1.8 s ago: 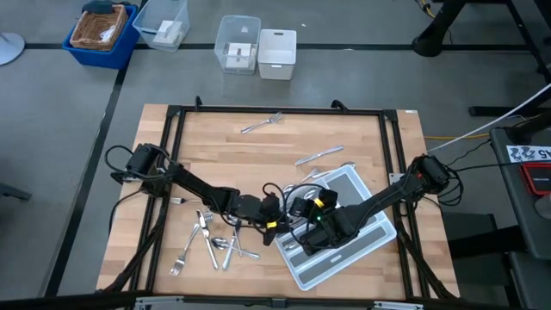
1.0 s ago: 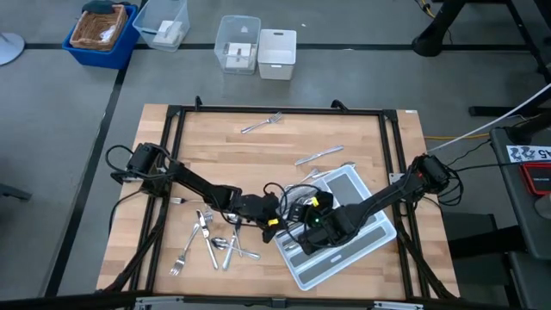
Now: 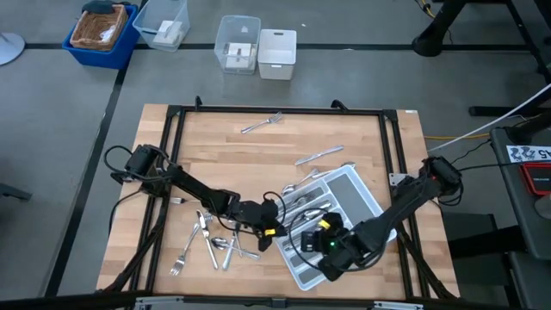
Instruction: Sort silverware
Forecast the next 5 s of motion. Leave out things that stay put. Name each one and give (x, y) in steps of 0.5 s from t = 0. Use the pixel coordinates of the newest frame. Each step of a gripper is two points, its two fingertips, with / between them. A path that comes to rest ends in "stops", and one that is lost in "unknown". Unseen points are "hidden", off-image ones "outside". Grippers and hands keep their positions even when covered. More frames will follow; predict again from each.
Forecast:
silver spoon: (293, 222) (303, 220) (307, 228) (307, 234) stops
robot's left gripper: (287, 232)/(287, 235) (305, 239)/(305, 242) (302, 237)/(303, 241) (308, 233)/(309, 239) (308, 174)/(310, 179) (273, 122)/(277, 125) (257, 118)/(260, 121) (259, 123)/(261, 127) (260, 124)/(262, 127) (262, 128)/(262, 128) (281, 148)/(281, 148)
robot's right gripper: (309, 239)/(310, 239) (313, 217)/(313, 217) (320, 209)/(320, 208) (326, 206)/(326, 206) (335, 191)/(335, 191) (334, 166)/(334, 166) (326, 142)/(327, 142) (327, 131)/(327, 131) (327, 131)/(328, 130) (328, 131)/(328, 131) (336, 137)/(336, 136)

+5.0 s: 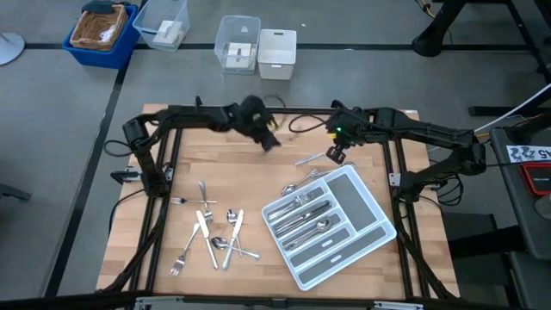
silver fork: (269, 130) (288, 189) (289, 205) stops
robot's left gripper: (281, 148)/(281, 148) (292, 191)/(293, 192) (290, 202)/(290, 203) (289, 202)/(291, 206) (290, 199)/(292, 202) (282, 175)/(284, 178) (259, 151)/(260, 154) (252, 147)/(255, 150) stops
robot's right gripper: (336, 137)/(336, 136) (341, 140)/(341, 139) (334, 143)/(334, 143) (333, 146)/(333, 145) (334, 144)/(334, 144) (330, 132)/(332, 127) (321, 147)/(320, 141) (322, 157)/(321, 152) (321, 158)/(320, 153) (320, 159)/(320, 157) (319, 159)/(319, 158)

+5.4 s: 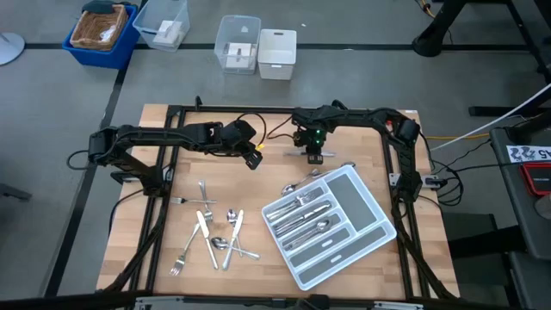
silver table knife: (310, 154) (297, 155) (285, 149) (270, 137) (258, 123) (253, 114) (253, 109) (252, 104) stops
robot's left gripper: (255, 146)/(258, 149) (255, 146)/(258, 149) (249, 141)/(252, 143) (229, 129)/(232, 130) (235, 129)/(238, 130) (242, 125)/(246, 126) (246, 122)/(253, 126) (251, 123)/(259, 128) (249, 120)/(257, 124) (248, 115)/(257, 119) (251, 116)/(255, 118)
robot's right gripper: (310, 155)/(310, 154) (297, 156)/(298, 155) (285, 150)/(285, 149) (269, 139)/(270, 138) (257, 124)/(258, 123) (252, 109)/(253, 108) (252, 101)/(253, 100) stops

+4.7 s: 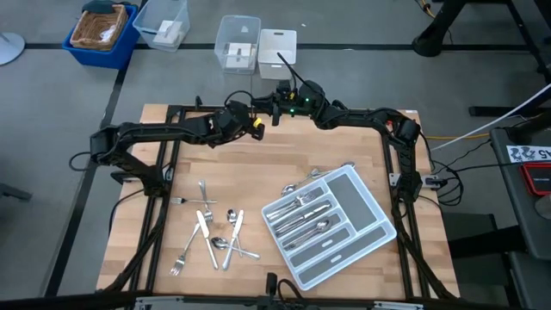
silver table knife: (251, 102) (251, 100) (245, 99) (241, 103) (255, 128) (270, 152) (296, 184) (301, 209) (303, 216) stops
robot's left gripper: (248, 115)/(257, 119) (253, 117)/(254, 117) (252, 116)/(252, 116) (243, 124)/(243, 124) (253, 154)/(254, 154) (271, 174)/(271, 174) (294, 213)/(294, 213) (288, 229)/(288, 229) (288, 226)/(288, 227) (288, 225)/(289, 229) (293, 208)/(295, 213)
robot's right gripper: (252, 100)/(253, 99) (252, 100)/(253, 99) (253, 102)/(253, 100) (261, 105)/(261, 104) (270, 92)/(269, 91) (293, 94)/(292, 93) (337, 114)/(337, 112) (351, 122)/(352, 121) (347, 133)/(348, 131) (346, 143)/(347, 141) (351, 146)/(352, 144)

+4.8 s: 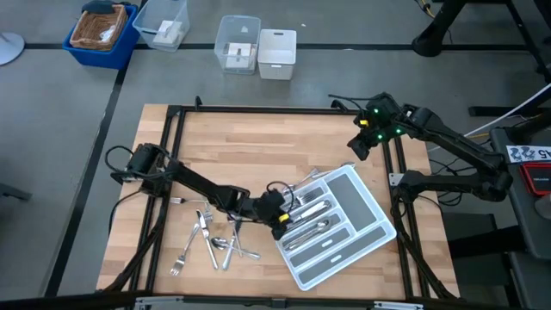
silver spoon: (334, 170) (334, 170) (334, 170) (334, 170) (334, 170) (331, 167) (326, 164) (322, 161) (319, 168) (316, 176) (321, 202)
small silver spoon: (300, 183) (300, 183) (300, 183) (300, 183) (300, 183) (297, 181) (294, 179) (290, 177) stops
robot's left gripper: (291, 218)/(293, 222) (295, 190)/(297, 195) (291, 174)/(292, 179) (288, 175)/(289, 180) (288, 175)/(290, 179) (288, 175)/(290, 179) (288, 175)/(290, 179) (288, 176)/(290, 179) (291, 167)/(293, 171) (290, 173)/(291, 177) (282, 178)/(283, 182)
robot's right gripper: (347, 145)/(348, 144) (352, 154)/(355, 151) (349, 162)/(354, 159) (350, 160)/(355, 158) (355, 164)/(359, 163) (348, 166)/(352, 165) (348, 167)/(348, 167) (341, 160)/(341, 160) (334, 154)/(334, 154) (332, 165)/(332, 165) (339, 194)/(339, 194)

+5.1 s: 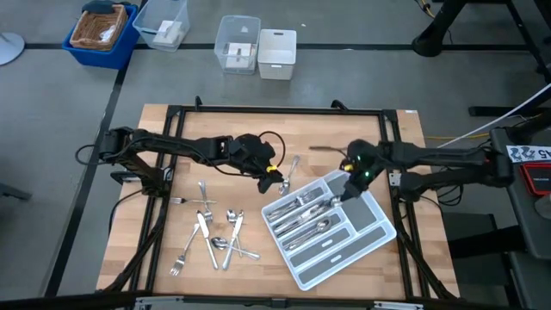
silver spoon: (322, 208) (321, 221) (317, 228) (313, 232) stops
robot's left gripper: (282, 177)/(284, 181) (282, 178)/(284, 182) (283, 178)/(284, 182) (283, 177)/(284, 183) (284, 176)/(283, 183) (285, 174)/(284, 181) (292, 162)/(290, 168) (281, 164)/(282, 170) (265, 172)/(267, 176) (265, 173)/(268, 176) (262, 178)/(265, 182)
robot's right gripper: (341, 200)/(341, 200) (343, 212)/(343, 212) (338, 218)/(338, 218) (333, 222)/(336, 219) (335, 227)/(339, 224) (333, 222)/(336, 219) (326, 215)/(329, 210) (316, 185)/(318, 179) (303, 175)/(301, 170) (295, 176)/(292, 171) (292, 179)/(289, 175)

